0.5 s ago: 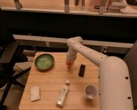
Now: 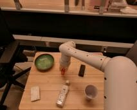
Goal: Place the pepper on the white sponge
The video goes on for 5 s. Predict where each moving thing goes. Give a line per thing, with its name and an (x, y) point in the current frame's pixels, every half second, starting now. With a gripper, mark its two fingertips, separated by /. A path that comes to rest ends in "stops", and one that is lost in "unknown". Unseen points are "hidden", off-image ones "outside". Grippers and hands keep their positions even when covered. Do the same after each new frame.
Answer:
red pepper: (63, 71) (64, 73) (65, 74) (64, 76) (61, 78) (61, 80) (57, 81) (55, 82) (53, 84) (49, 85) (46, 86)
robot's right gripper: (65, 72)/(64, 71) (67, 73)/(66, 73) (66, 75)/(64, 75) (64, 77)/(63, 77) (63, 78)/(62, 78) (61, 80)/(60, 80) (60, 82)/(59, 82) (55, 83)/(54, 83) (54, 84)/(53, 85) (50, 86)/(49, 86) (46, 86)/(45, 87)

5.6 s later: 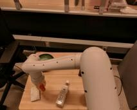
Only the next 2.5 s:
robot's right gripper: (43, 88)/(42, 88) (43, 88)/(40, 90) (43, 87)/(38, 91) (46, 85)/(34, 93) (47, 84)/(33, 94) (46, 84)/(32, 94)

